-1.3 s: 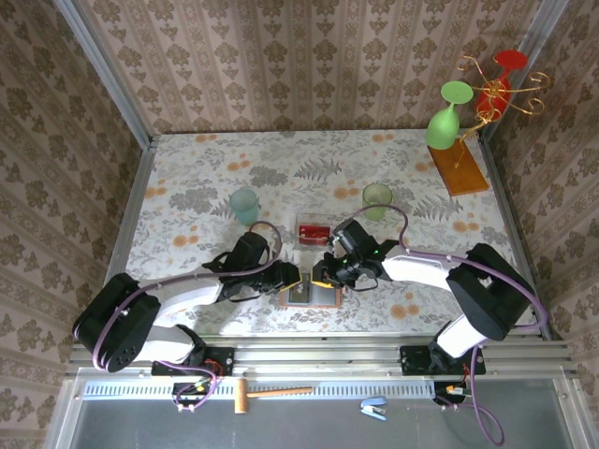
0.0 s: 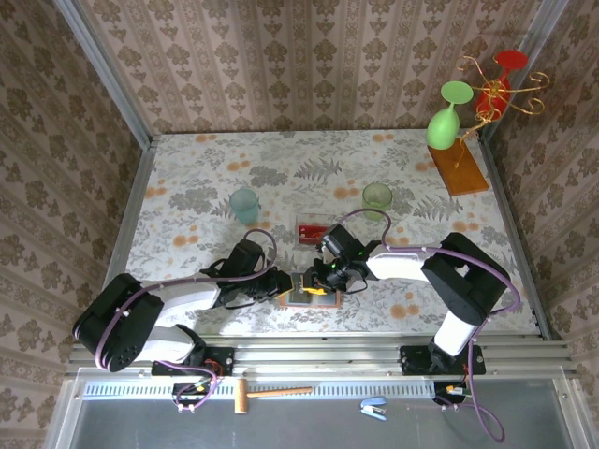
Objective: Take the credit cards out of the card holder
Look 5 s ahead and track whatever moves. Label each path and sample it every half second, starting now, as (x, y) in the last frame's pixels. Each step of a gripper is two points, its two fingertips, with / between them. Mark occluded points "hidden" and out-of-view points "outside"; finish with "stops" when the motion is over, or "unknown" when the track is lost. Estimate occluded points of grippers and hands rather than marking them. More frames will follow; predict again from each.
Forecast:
black VIP credit card: (299, 288) (301, 288) (302, 288) (302, 288) (303, 288) (304, 288) (305, 287) (310, 287) (318, 290) (323, 290) (325, 289)
robot's right gripper: (304, 288)/(309, 290) (305, 288)/(311, 289) (306, 281)/(311, 283) (311, 282)/(316, 284) (311, 285)/(316, 287) (310, 286)/(314, 288) (312, 285)/(314, 286) (317, 283)/(319, 284) (327, 287)/(329, 288) (331, 288)/(333, 288) (331, 285)/(334, 286)

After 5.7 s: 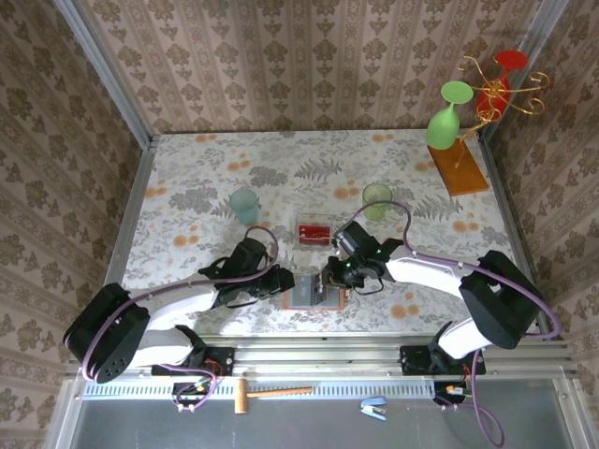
black VIP credit card: (321, 288) (320, 288) (318, 286) (314, 281) (314, 277) (326, 246) (328, 229) (324, 222) (319, 215) (316, 215) (316, 222)
robot's left gripper: (291, 284)/(295, 282) (286, 285)/(290, 283) (284, 284)/(288, 282) (281, 285)/(286, 283) (279, 285)/(283, 283) (277, 286)/(282, 284) (280, 288)/(285, 285) (284, 285)/(289, 282) (279, 283)/(284, 280) (275, 283)/(281, 279) (273, 281)/(278, 277)
robot's right gripper: (323, 283)/(326, 283) (323, 286)/(326, 287) (322, 285)/(323, 285) (317, 280)/(317, 280) (319, 277)/(319, 277) (328, 246)/(328, 246) (334, 229)/(334, 229) (328, 220)/(328, 220) (323, 211)/(323, 211) (322, 211)/(322, 211) (321, 221)/(321, 220)

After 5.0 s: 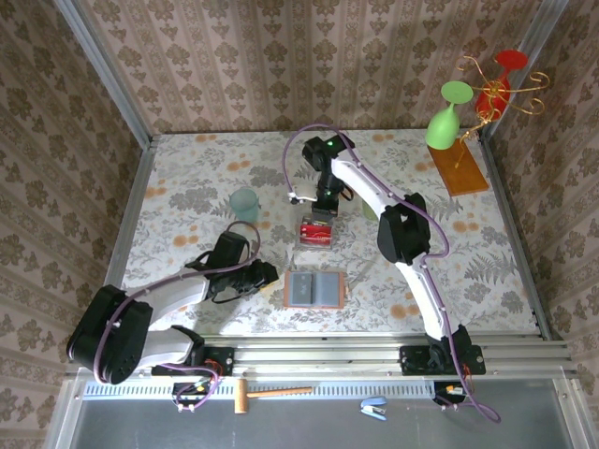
robot's left gripper: (273, 281)/(278, 277) (272, 280)/(277, 276) (274, 274)/(279, 271) (283, 275)/(288, 272) (289, 281)/(293, 280) (287, 287)/(289, 286) stops
robot's right gripper: (321, 221)/(321, 220) (320, 216)/(321, 212) (318, 209)/(321, 204) (309, 243)/(314, 241) (307, 263)/(310, 262) (303, 281)/(307, 281) (304, 286)/(311, 287) (301, 286)/(307, 286) (300, 286)/(308, 287) (302, 288)/(310, 289) (305, 287)/(312, 288)

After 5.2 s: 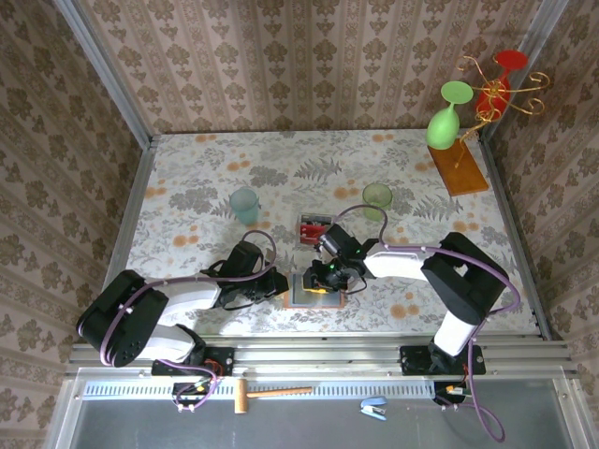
robot's left gripper: (287, 288)/(289, 287) (288, 281)/(293, 279) (292, 286)/(298, 283) (294, 285)/(299, 283) (300, 281)/(304, 279) (300, 281)/(305, 279) (305, 280)/(311, 277) (314, 278)/(320, 275) (323, 281)/(334, 277) (328, 282)/(339, 277) (330, 281)/(341, 276)
robot's right gripper: (306, 287)/(313, 288) (307, 286)/(312, 288) (307, 286)/(312, 288) (308, 285)/(312, 287) (308, 285)/(313, 287) (313, 284)/(320, 287) (323, 277)/(330, 280) (335, 269)/(342, 272) (345, 267)/(352, 271) (347, 270)/(356, 273) (348, 271)/(356, 274)

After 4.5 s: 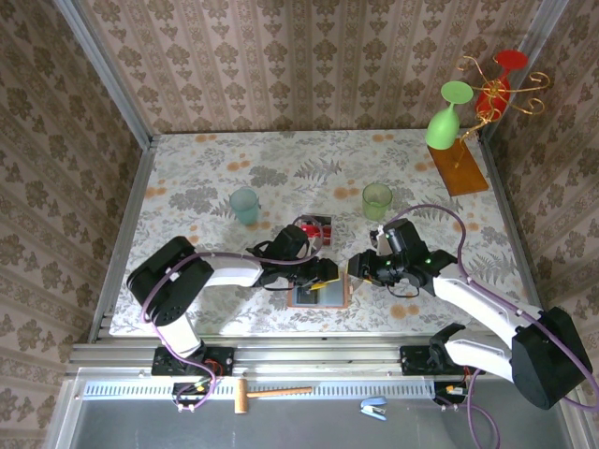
robot's left gripper: (328, 282)/(339, 277) (330, 281)/(341, 276) (328, 280)/(339, 275) (318, 281)/(328, 276) (308, 286)/(318, 280) (303, 286)/(310, 283) (299, 290)/(304, 287) stops
robot's right gripper: (347, 270)/(356, 273) (348, 271)/(356, 274) (347, 271)/(355, 275) (336, 274)/(343, 277) (320, 277)/(328, 280) (314, 285)/(322, 287) (313, 287)/(318, 288) (311, 286)/(316, 288) (313, 287)/(320, 289) (315, 287)/(322, 288) (317, 286)/(324, 287)

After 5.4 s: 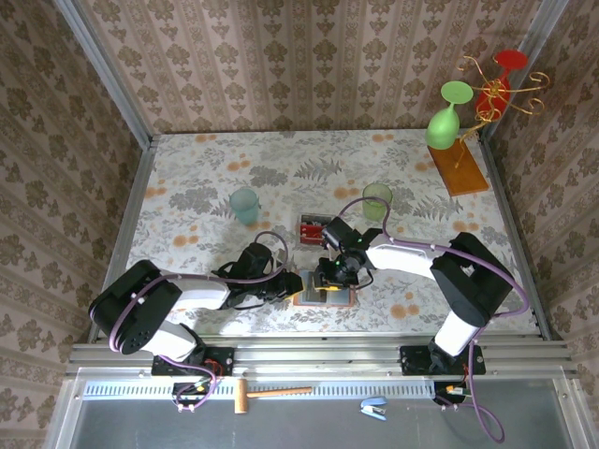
black VIP credit card: (316, 287) (316, 287) (316, 287) (316, 287) (316, 287) (316, 287) (317, 287) (321, 286) (328, 286) stops
robot's right gripper: (318, 286)/(326, 287) (318, 281)/(326, 282) (323, 284)/(330, 286) (321, 282)/(328, 284) (322, 284)/(329, 286) (322, 285)/(327, 287) (323, 284)/(326, 285) (326, 283)/(328, 284) (336, 283)/(338, 284) stops

